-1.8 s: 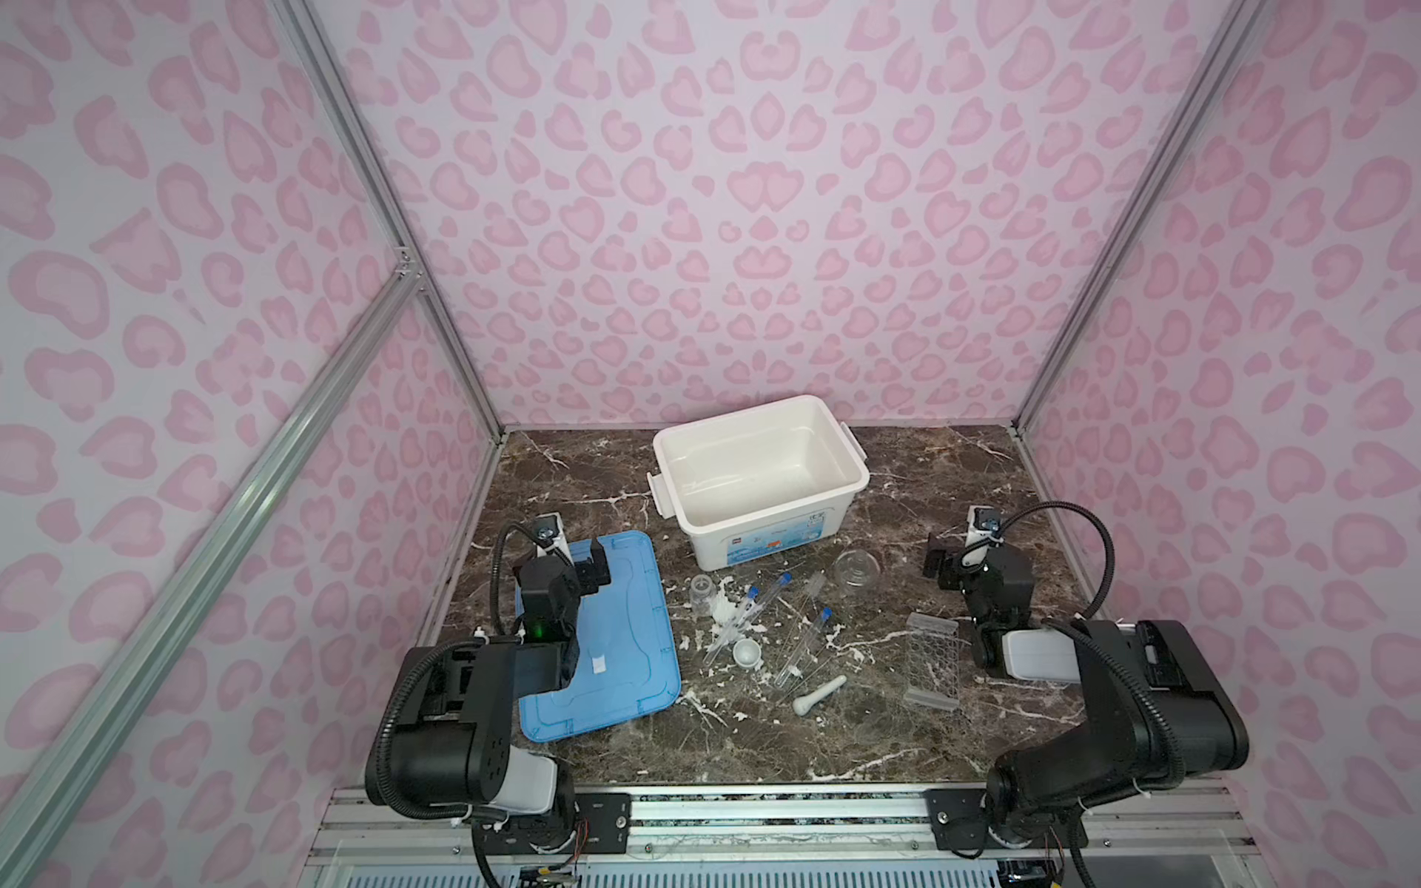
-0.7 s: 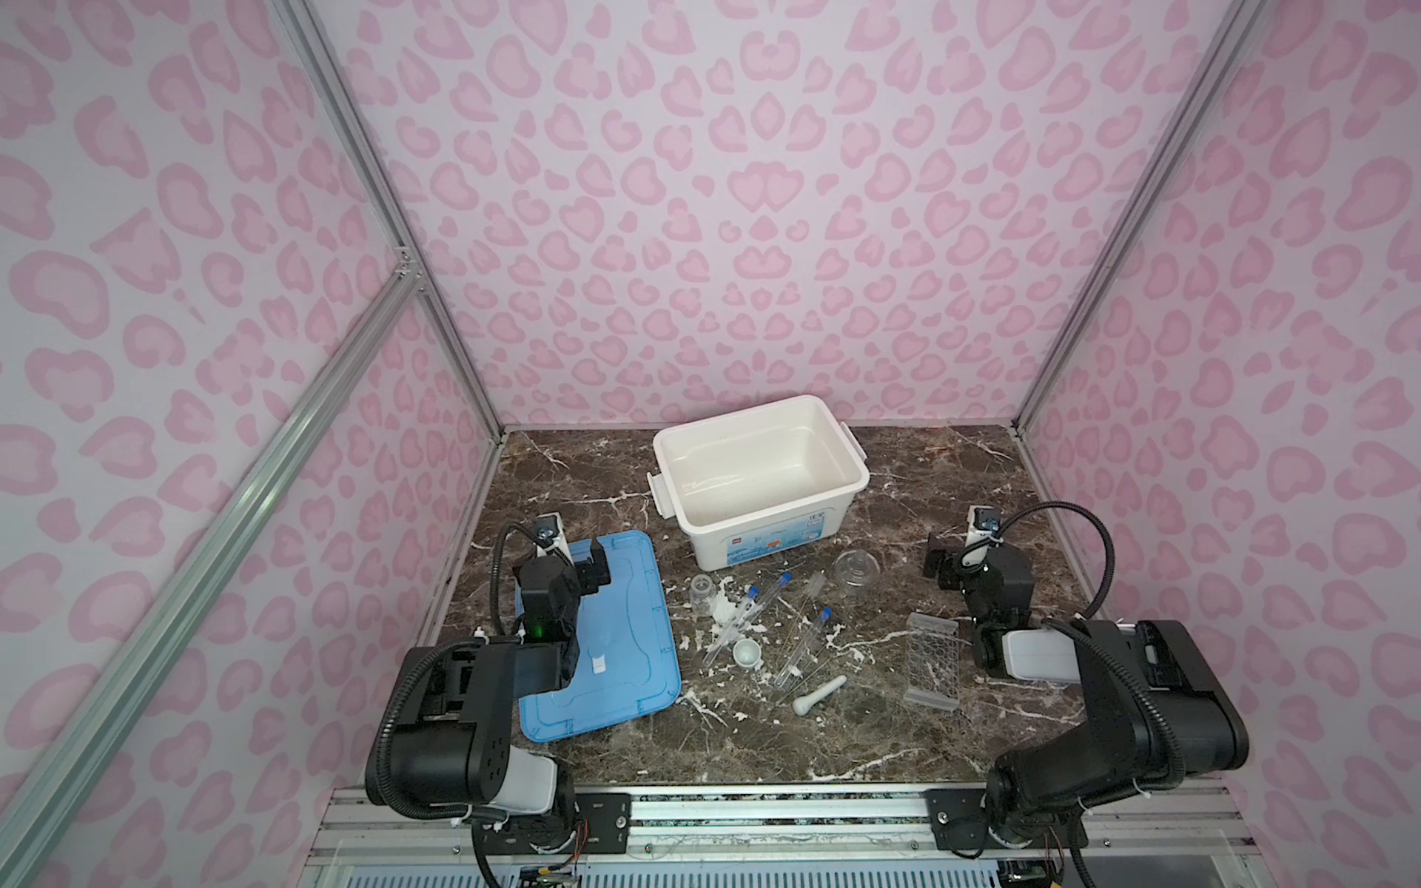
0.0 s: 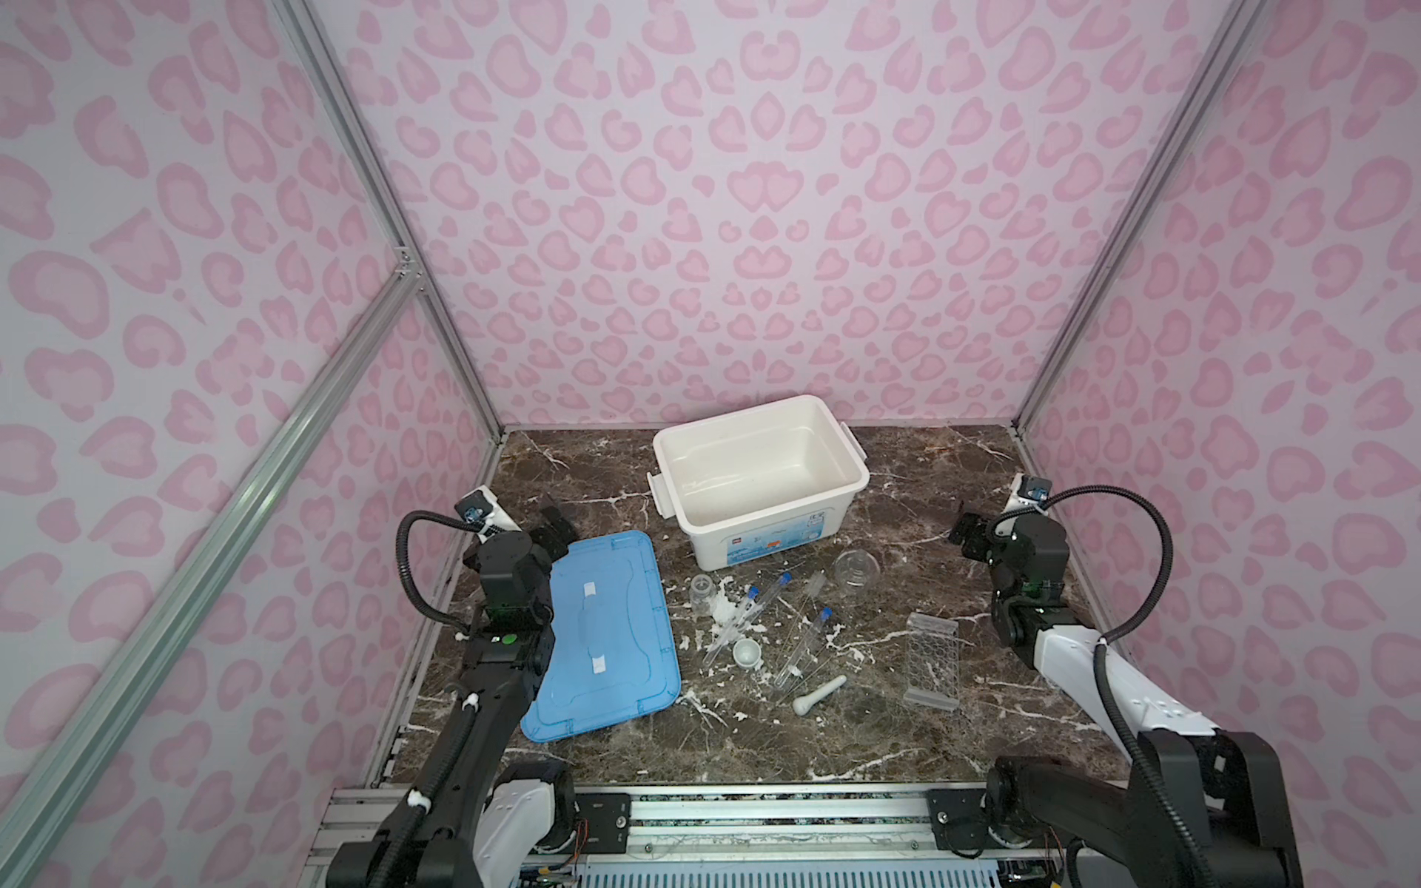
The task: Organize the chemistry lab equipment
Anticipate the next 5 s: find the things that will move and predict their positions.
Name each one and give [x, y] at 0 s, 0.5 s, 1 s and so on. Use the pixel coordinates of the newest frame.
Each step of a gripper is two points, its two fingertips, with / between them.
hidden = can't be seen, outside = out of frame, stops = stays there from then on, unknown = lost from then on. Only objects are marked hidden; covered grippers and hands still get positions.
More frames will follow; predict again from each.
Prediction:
robot's left gripper: [494, 527]/[548, 497] [559, 584]/[613, 565] [620, 598]/[678, 599] [657, 623]/[707, 633] [685, 634]/[723, 647] [694, 643]/[720, 654] [706, 638]/[728, 648] stops
robot's right gripper: [964, 503]/[1020, 517] [901, 548]/[951, 556] [894, 569]/[942, 579] [888, 577]/[935, 586] [878, 581]/[922, 587] [873, 583]/[918, 587] [873, 583]/[917, 587] [873, 584]/[918, 588] stops

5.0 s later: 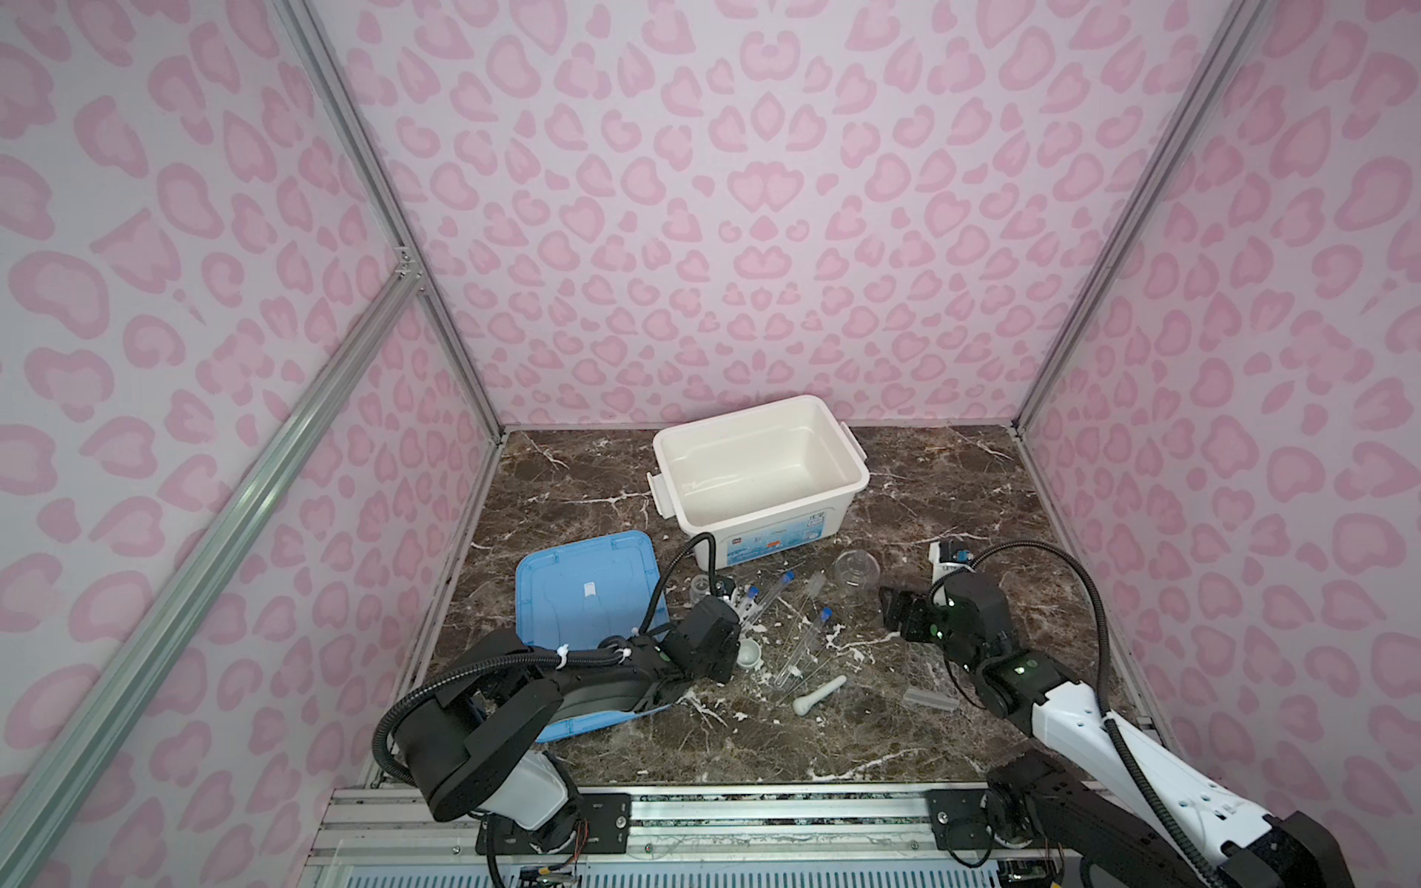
clear test tube with blue cap: [735, 613] [735, 613] [735, 608] [760, 604] [777, 600] [784, 601] [786, 602] [787, 602] [788, 602] [792, 602] [802, 604]
robot's left gripper: [717, 641]/[727, 645] [720, 644]/[727, 647] [720, 637]/[727, 640] [739, 618]/[747, 622] [766, 622]/[772, 627] [768, 623]/[775, 629] [769, 621]/[776, 626] [769, 622]/[776, 627] [771, 620]/[777, 626] [771, 620]/[779, 627] [739, 597]/[789, 628]
robot's right gripper: [881, 590]/[927, 595] [882, 592]/[928, 597] [868, 589]/[909, 592] [825, 577]/[853, 578] [804, 573]/[823, 575] [799, 568]/[812, 572] [797, 563]/[806, 568] [798, 564]/[804, 568] [799, 565]/[804, 567] [801, 565]/[804, 567] [814, 566]/[817, 567]

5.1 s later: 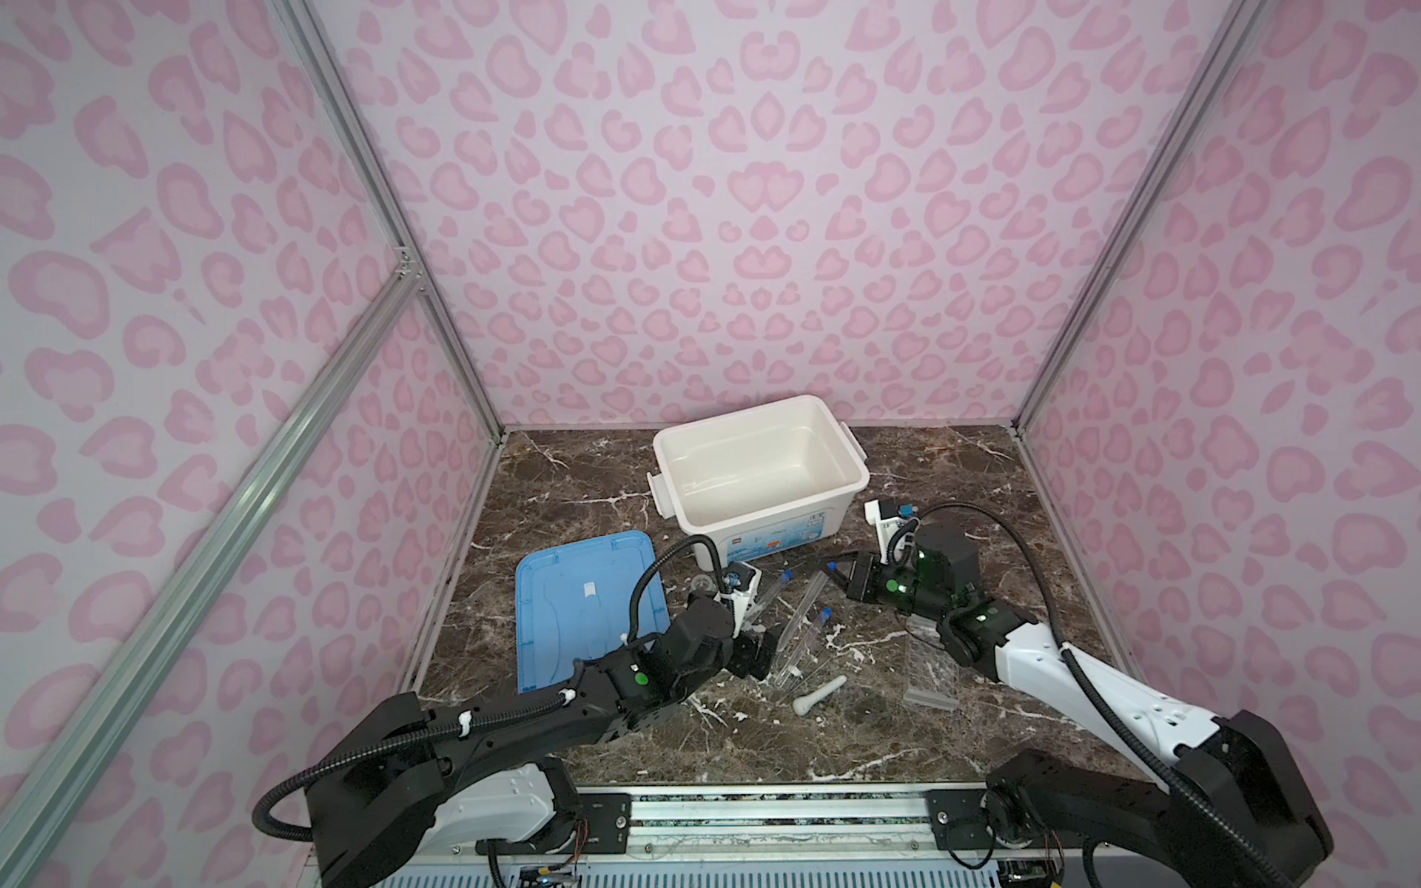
clear test tube with blue cap: [804, 604] [850, 605] [896, 607] [932, 608] stops
robot's right gripper: [819, 562]/[823, 563] [882, 558]/[888, 559] [927, 567]/[935, 567] [941, 571]/[949, 572] [940, 575]/[948, 576] stops

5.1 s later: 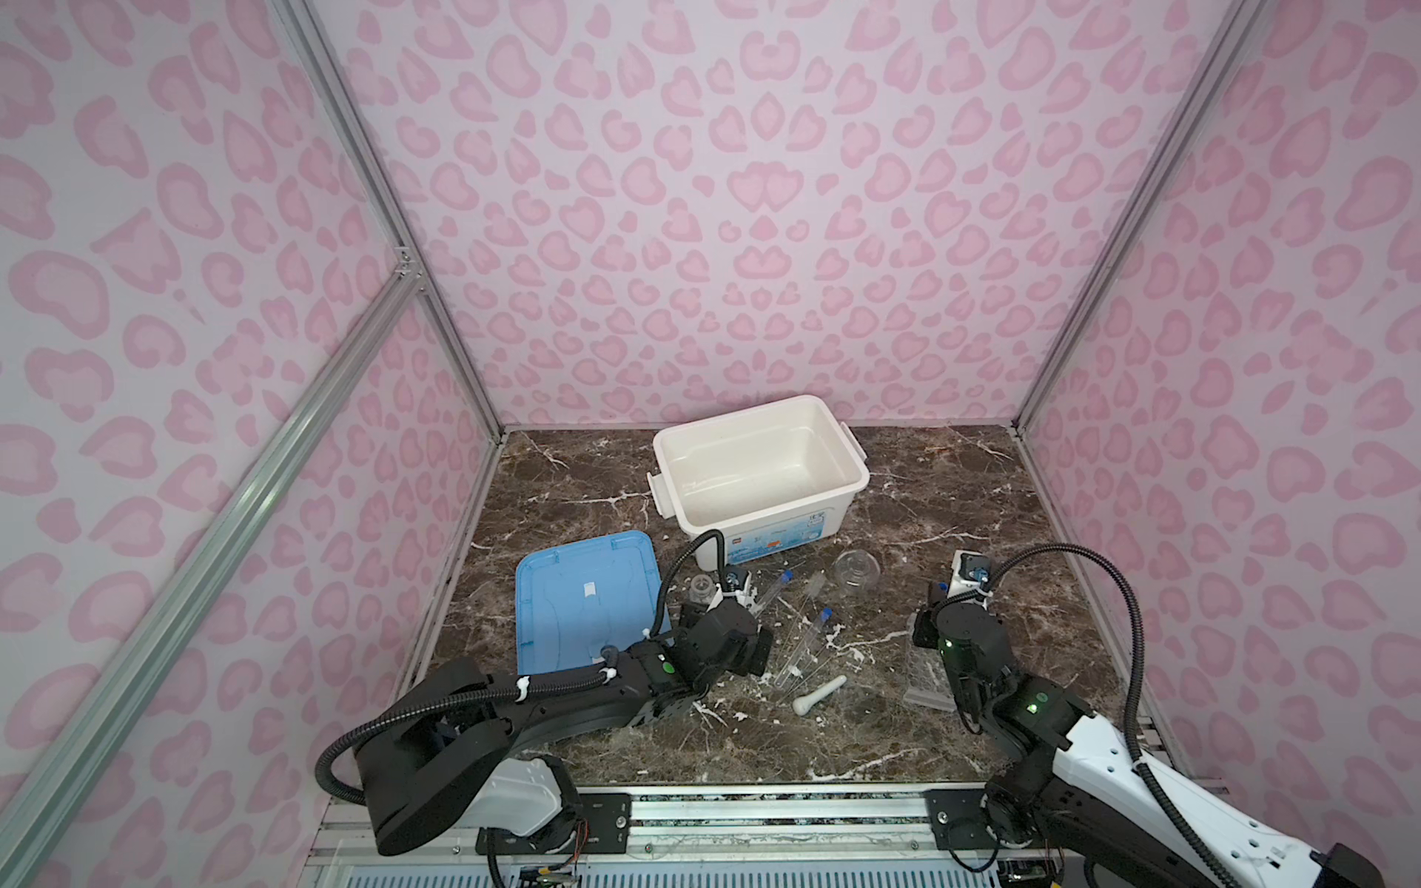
clear test tube with blue cap: [764, 602] [764, 602] [764, 602] [764, 602] [764, 602] [764, 602] [764, 601] [764, 600] [769, 592] [775, 582] [802, 577]
robot's left gripper: [713, 609]/[767, 629] [715, 604]/[766, 622] [729, 607]/[769, 622] [741, 607]/[771, 620] [745, 609]/[767, 618] [746, 610]/[763, 617] [755, 609]/[767, 614] [761, 610]/[768, 613] [763, 609]/[770, 613] [770, 592]/[777, 596] [792, 586]/[799, 592]
robot's right gripper: [932, 585]/[948, 587] [925, 581]/[961, 586] [926, 574]/[965, 580] [927, 573]/[967, 580] [925, 571]/[966, 579] [923, 572]/[963, 579] [924, 571]/[964, 579] [925, 571]/[965, 578] [920, 570]/[961, 577] [899, 558]/[936, 560] [862, 553]/[887, 556]

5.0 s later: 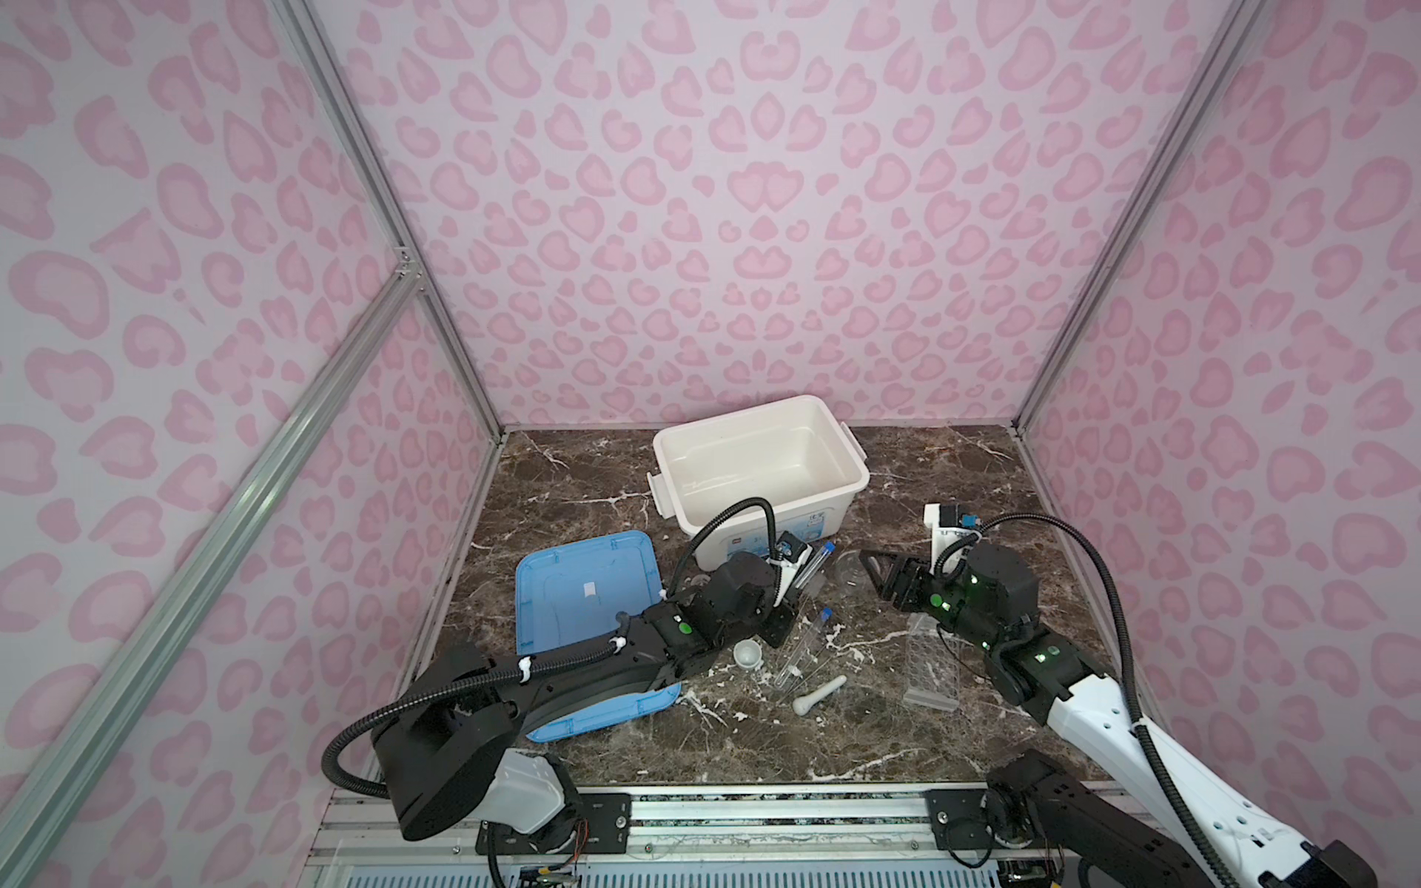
clear test tube with blue cap: [802, 577] [815, 582] [819, 584] [819, 585] [819, 586] [819, 587] [822, 590] [839, 600] [872, 616] [915, 627] [930, 634]
robot's left gripper: [792, 586]/[799, 592] [803, 591]/[810, 598] [807, 594]/[814, 600] [809, 595]/[815, 601] [810, 596]/[816, 602] [811, 596]/[817, 603] [808, 593]/[819, 604] [760, 567]/[811, 603] [742, 569]/[795, 597] stops
robot's right gripper: [862, 553]/[887, 556] [849, 554]/[866, 560] [844, 552]/[857, 558] [841, 550]/[851, 555] [837, 550]/[844, 554] [839, 553]/[844, 556] [841, 557]/[845, 558] [862, 558]/[867, 558] [890, 581]/[897, 580] [915, 594]/[923, 594] [936, 600]/[945, 600]

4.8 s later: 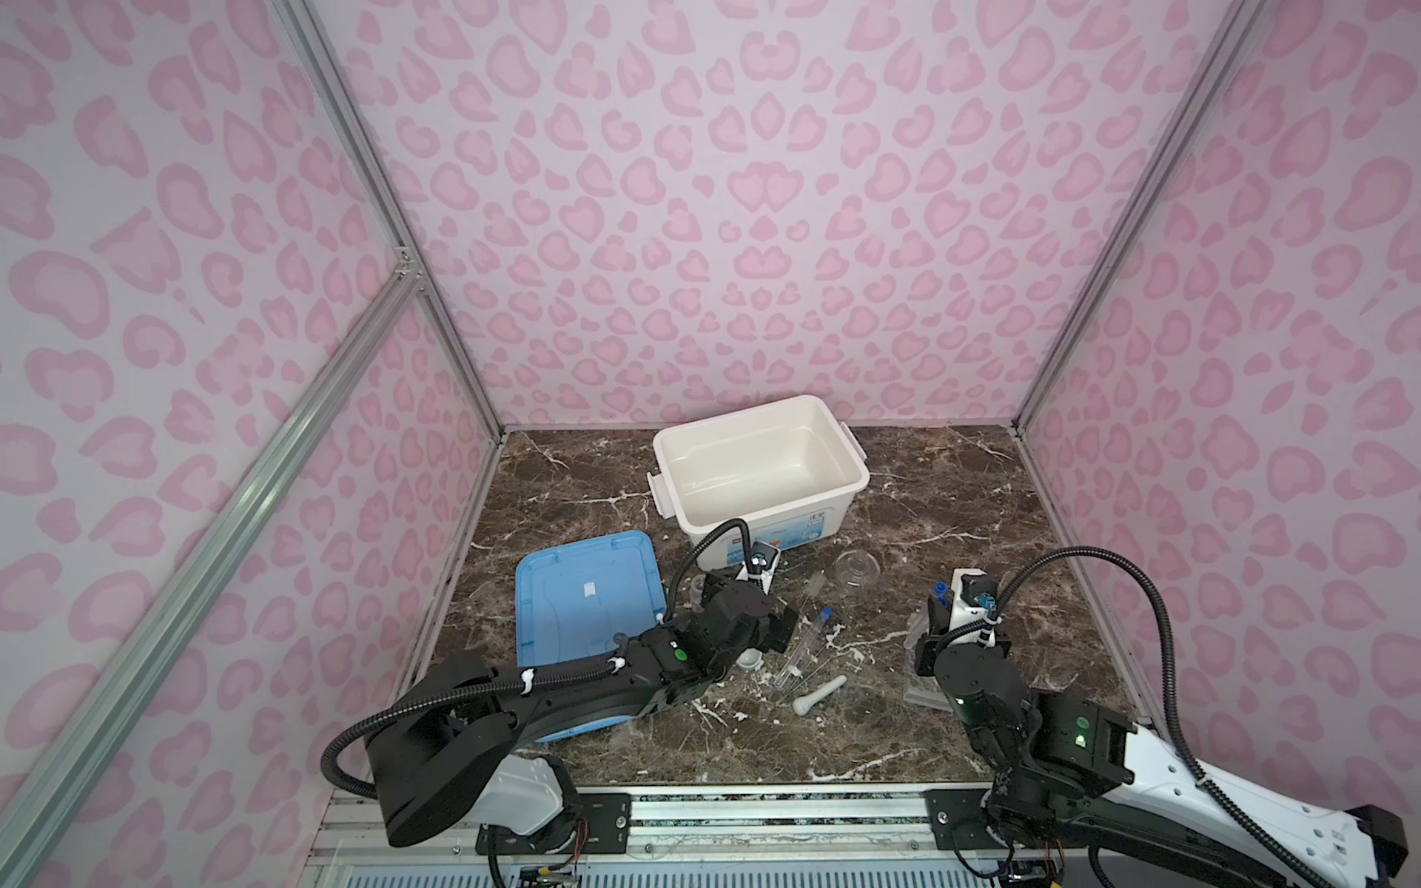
robot's left gripper: [741, 574]/[794, 601] [743, 575]/[796, 601] [747, 577]/[799, 604] [750, 578]/[801, 605] [752, 579]/[804, 606] [755, 579]/[806, 607] [756, 581]/[807, 610] [758, 583]/[809, 612] [775, 604]/[809, 629] [788, 628]/[811, 646] [793, 639]/[809, 651]

